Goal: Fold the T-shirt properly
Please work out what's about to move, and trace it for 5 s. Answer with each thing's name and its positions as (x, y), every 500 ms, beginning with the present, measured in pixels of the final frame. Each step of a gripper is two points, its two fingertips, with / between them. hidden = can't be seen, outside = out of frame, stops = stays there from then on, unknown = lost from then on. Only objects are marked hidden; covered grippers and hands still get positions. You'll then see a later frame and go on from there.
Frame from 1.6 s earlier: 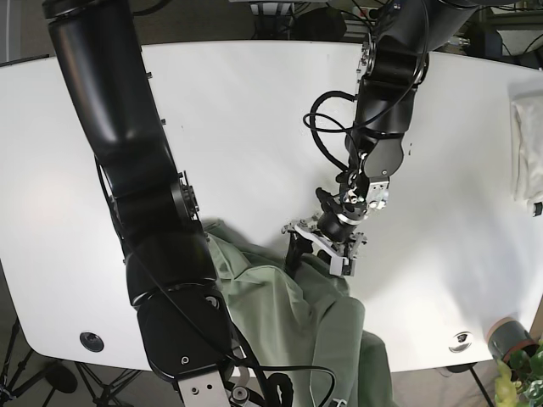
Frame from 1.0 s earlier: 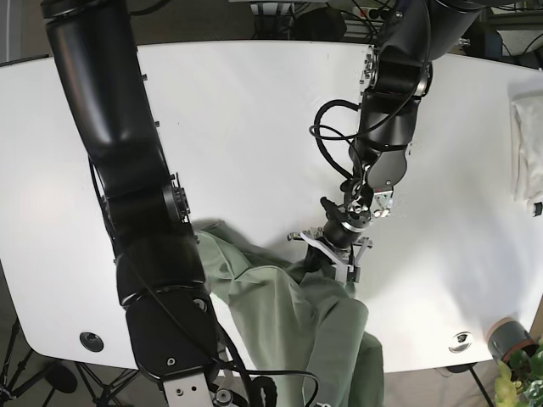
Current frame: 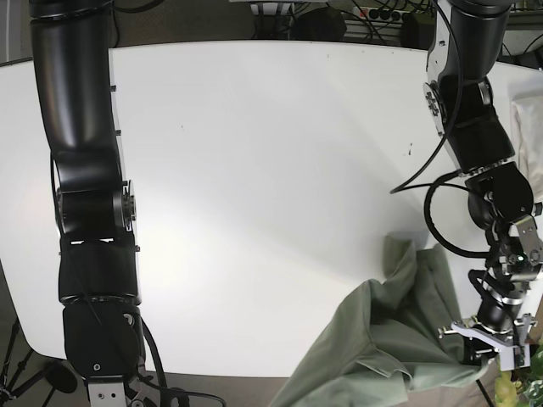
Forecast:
green T-shirt: (384, 349) (357, 345) (330, 340) (288, 314) (262, 266) (287, 236) (300, 209) (307, 181) (310, 170) stops
robot's left gripper: (473, 379)/(472, 380) outside (498, 395)/(497, 395) (449, 322)/(448, 322) (421, 258)/(420, 258) (413, 197)/(412, 197) (415, 146)/(414, 145) (427, 106)/(426, 106) (431, 88)/(431, 88) (431, 99)/(430, 99) (439, 109)/(413, 102)
robot's right gripper: outside outside outside (131, 404)/(127, 405) (126, 321)/(122, 323) (129, 237)/(125, 239) (124, 178)/(120, 180) (139, 140)/(135, 142) (146, 119)/(142, 119) (148, 116)/(144, 117) (145, 121)/(141, 122)

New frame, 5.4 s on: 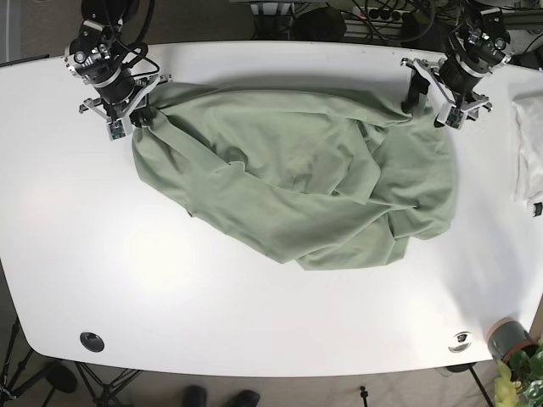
green T-shirt: (309, 168) (309, 168) (308, 168) (307, 169) (307, 170) (306, 170) (305, 171) (304, 173) (304, 174) (303, 197) (301, 232)
robot's left gripper: (432, 125)/(406, 112) (425, 161)/(401, 144) (441, 239)/(414, 225) (427, 269)/(402, 260) (425, 268)/(403, 267) (412, 257)/(390, 257) (383, 258)/(362, 256) (373, 250)/(372, 250) (390, 251)/(389, 251) (416, 274)/(415, 273) (432, 308)/(431, 308)
robot's right gripper: (146, 124)/(142, 125) (146, 125)/(143, 126) (145, 136)/(141, 137) (144, 143)/(141, 143) (144, 144)/(140, 145) (144, 144)/(140, 145) (144, 144)/(141, 145) (148, 144)/(144, 144) (146, 154)/(142, 155) (132, 202)/(128, 203) (106, 269)/(102, 270)

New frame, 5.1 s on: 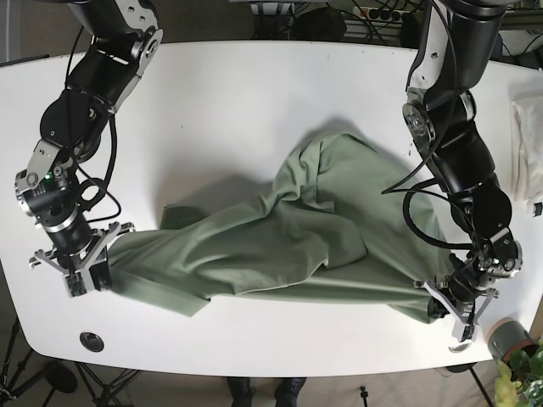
green T-shirt: (301, 239) (294, 318) (297, 355) (286, 304) (294, 253) (310, 227) (319, 206) (323, 189) (324, 182) stops
robot's left gripper: (435, 317)/(434, 317) (475, 381)/(474, 381) (499, 405)/(498, 405) (490, 354)/(489, 354) (467, 291)/(466, 291) (467, 243)/(466, 243) (473, 183)/(472, 183) (470, 157)/(469, 157) (474, 149)/(473, 149) (485, 152)/(459, 150) (497, 177)/(471, 175)
robot's right gripper: (103, 283)/(99, 284) (74, 371)/(69, 372) outside (86, 327)/(81, 328) (105, 253)/(101, 254) (105, 204)/(102, 205) (117, 174)/(114, 175) (130, 147)/(127, 148) (134, 133)/(131, 134) (134, 133)/(130, 134) (135, 138)/(131, 139)

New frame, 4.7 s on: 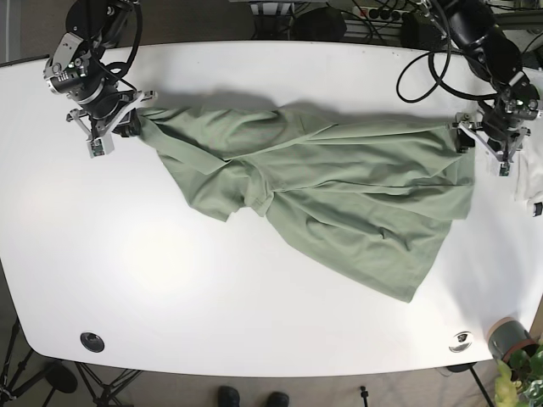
green T-shirt: (324, 181) (324, 181) (324, 181) (324, 181) (324, 181) (325, 183) (327, 189) (325, 212) (318, 265) (318, 329) (310, 377)
robot's left gripper: (490, 156)/(464, 155) (503, 187)/(477, 186) (484, 189)/(461, 191) (469, 193)/(447, 194) (469, 194)/(447, 194) (461, 197)/(460, 197) (481, 211)/(480, 211) (500, 271)/(499, 271) (502, 346)/(501, 346) outside outside
robot's right gripper: (135, 134)/(131, 135) (134, 142)/(131, 142) (134, 142)/(131, 142) (134, 142)/(131, 143) (134, 142)/(131, 143) (134, 142)/(131, 143) (132, 157)/(129, 158) (106, 228)/(102, 228) (87, 294)/(84, 294) (75, 393)/(71, 394) outside

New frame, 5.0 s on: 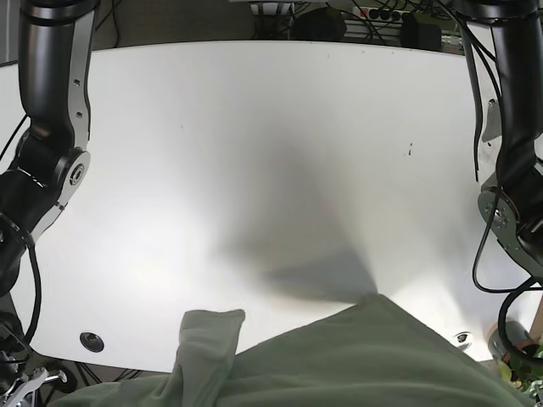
green T-shirt: (310, 377) (293, 315) (304, 261) (317, 230) (331, 216) (332, 200) (333, 190) stops
robot's left gripper: outside (514, 392)/(513, 392) (508, 293)/(507, 294) (500, 220)/(499, 220) (508, 185)/(507, 185) (511, 165)/(510, 165) (510, 162)/(510, 162) (510, 162)/(509, 162) (506, 164)/(505, 164) (507, 167)/(506, 167) (499, 170)/(498, 170)
robot's right gripper: outside (84, 355)/(80, 356) (109, 262)/(105, 263) (139, 202)/(135, 203) (143, 160)/(140, 161) (139, 141)/(136, 142) (151, 132)/(125, 140) (146, 135)/(115, 142) (166, 178)/(135, 186) (213, 184)/(186, 195) (233, 177)/(208, 188)

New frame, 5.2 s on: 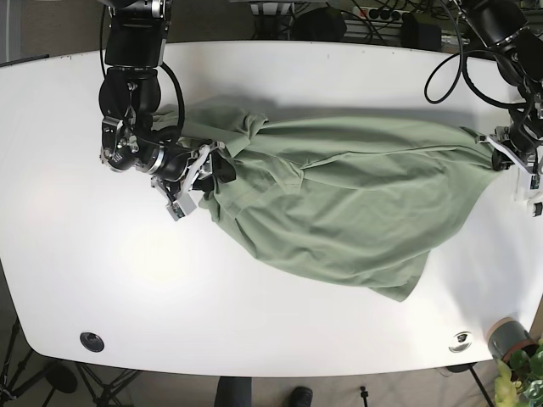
green T-shirt: (332, 189) (332, 189) (332, 189) (329, 186) (318, 181) (316, 175) (316, 175) (316, 175) (308, 178) (298, 182) (288, 187)
robot's left gripper: (499, 170)/(498, 170) (500, 177)/(499, 177) (500, 177)/(499, 177) (500, 177)/(499, 177) (504, 186)/(503, 186) (504, 186)/(503, 186) (504, 186)/(503, 186) (503, 186)/(502, 186) (498, 195)/(497, 195) (499, 197)/(498, 197) (493, 276)/(492, 276)
robot's right gripper: (230, 179)/(216, 185) (230, 177)/(217, 184) (231, 171)/(217, 176) (222, 172)/(221, 172) (202, 164)/(201, 164) (209, 157)/(194, 164) (217, 171)/(199, 180) (219, 168)/(206, 173) (213, 175)/(213, 176) (209, 184)/(208, 184) (169, 250)/(168, 250)

